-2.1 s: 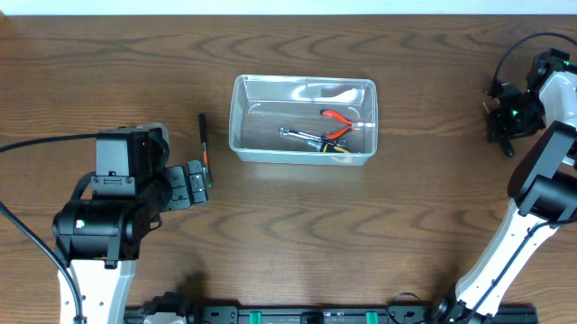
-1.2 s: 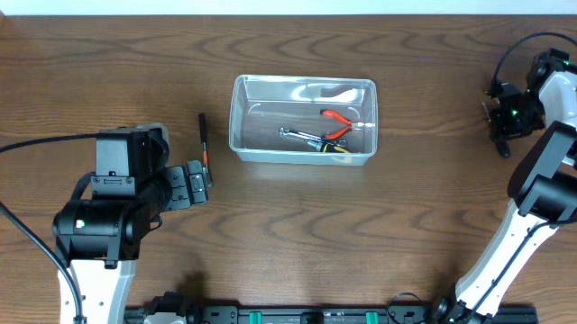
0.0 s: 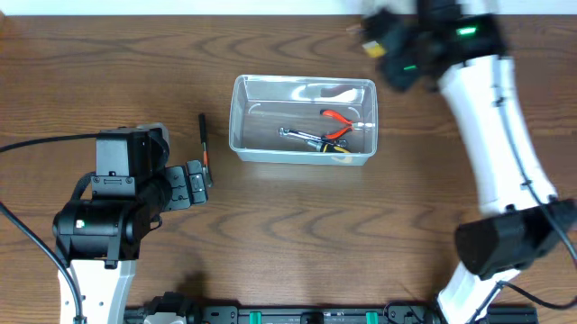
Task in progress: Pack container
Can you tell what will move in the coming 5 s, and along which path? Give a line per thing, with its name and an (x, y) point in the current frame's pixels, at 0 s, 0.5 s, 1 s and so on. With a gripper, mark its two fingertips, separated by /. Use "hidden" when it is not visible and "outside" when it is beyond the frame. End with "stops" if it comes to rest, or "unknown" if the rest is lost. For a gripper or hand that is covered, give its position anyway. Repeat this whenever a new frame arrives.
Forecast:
slim black and yellow screwdriver: (382, 54) (307, 118) (307, 138) stops
robot's left gripper: (149, 179)/(200, 172) (149, 180)/(200, 173) (149, 180)/(200, 174) (149, 181)/(200, 175) (154, 143)/(204, 138) (176, 151)/(219, 150) (184, 177)/(224, 177) (186, 183)/(225, 182) (189, 182)/(228, 181) (197, 181)/(223, 180) (203, 181)/(219, 181)
robot's right gripper: (373, 72)/(377, 66) (313, 127)/(315, 122) (314, 142)/(318, 131) (313, 135)/(329, 103) (464, 21)/(527, 3) (487, 34)/(546, 27) stops

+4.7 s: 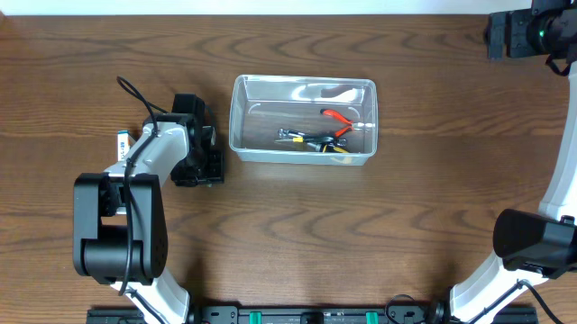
clear plastic container: (303, 120) (303, 120) (303, 120) (303, 120) (303, 120) (303, 120) (303, 124) (302, 130) stops
slim black and yellow screwdriver: (307, 140) (307, 140) (307, 140) (307, 140) (307, 140) (307, 140) (307, 146) (307, 152) stops
small black-handled hammer: (205, 150) (205, 150) (205, 150) (191, 114) (214, 80) (281, 97) (295, 115) (295, 130) stops
robot's left gripper: (200, 181)/(222, 180) (206, 181)/(218, 181) (210, 181)/(212, 181) (207, 180)/(210, 180) (210, 123)/(213, 124) (269, 120)/(271, 123) (270, 142)/(271, 144) (263, 127)/(279, 156) (196, 73)/(239, 102) (78, 146)/(130, 133) (101, 163)/(146, 151)
robot's right gripper: (485, 34)/(544, 27) (485, 34)/(544, 27) (485, 34)/(544, 27) (485, 34)/(544, 27) (485, 34)/(544, 27) (485, 34)/(544, 27) (485, 35)/(544, 27) (485, 35)/(544, 27) (485, 35)/(544, 28) (483, 40)/(540, 34) (481, 48)/(538, 41)

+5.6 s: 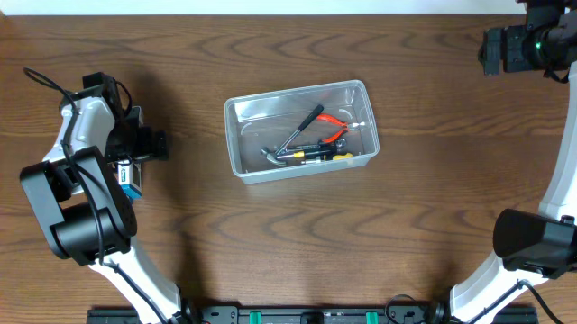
blue and white box: (129, 167) (129, 167) (129, 167) (130, 167) (136, 165) (155, 128) (229, 107) (278, 127) (285, 144) (288, 150) (289, 152)
robot's left gripper: (126, 166)/(165, 158) (119, 173)/(157, 162) (126, 173)/(153, 165) (132, 172)/(148, 168) (143, 171)/(147, 170) (142, 126)/(147, 126) (264, 99)/(267, 103) (284, 134)/(287, 139) (280, 124)/(292, 147) (264, 82)/(282, 111) (188, 109)/(220, 118)
robot's right gripper: (480, 55)/(536, 50) (479, 59)/(536, 53) (479, 59)/(536, 54) (479, 59)/(536, 54) (479, 59)/(536, 54) (479, 59)/(536, 53) (479, 59)/(536, 54) (479, 60)/(535, 54) (479, 60)/(535, 55) (479, 60)/(535, 55) (456, 72)/(508, 66)

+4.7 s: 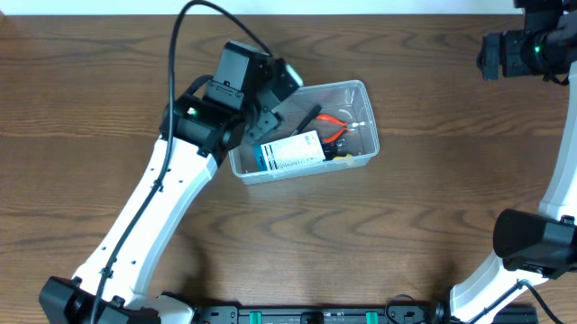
red-handled pliers: (338, 127) (338, 127) (338, 127) (339, 128) (340, 130) (342, 133) (343, 137) stops
stubby yellow and black screwdriver: (329, 159) (329, 159) (329, 159) (329, 161) (330, 163) (330, 166) (330, 169) stops
robot's left gripper: (247, 89)/(269, 115) (166, 112)/(199, 114) (171, 122)/(183, 121) (171, 124)/(183, 124) (171, 124)/(183, 124) (171, 124)/(183, 124) (171, 124)/(183, 124) (170, 124)/(183, 124) (159, 108)/(195, 111) (151, 100)/(202, 108) (150, 149)/(207, 162)
robot's right gripper: (478, 62)/(534, 57) (426, 80)/(442, 76) (351, 127)/(351, 127) (355, 150)/(355, 150) (360, 148)/(360, 148) (363, 160)/(363, 160) (366, 166)/(366, 166) (363, 170)/(363, 170) (359, 82)/(396, 66) (495, 58)/(552, 66) (471, 117)/(532, 125)

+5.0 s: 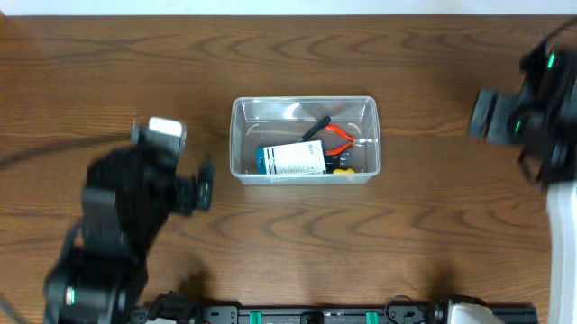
robot's left gripper: (150, 149)/(207, 162) (147, 209)/(201, 220) (147, 216)/(200, 227) (147, 216)/(200, 227) (147, 216)/(200, 227) (147, 216)/(200, 227) (147, 216)/(200, 227) (147, 216)/(200, 227) (143, 220)/(199, 229) (149, 170)/(204, 175) (166, 181)/(214, 185)
robot's right gripper: (471, 117)/(532, 125) (450, 197)/(509, 202) (447, 217)/(506, 222) (452, 220)/(511, 224) (444, 177)/(500, 178) (419, 182)/(470, 178) stops

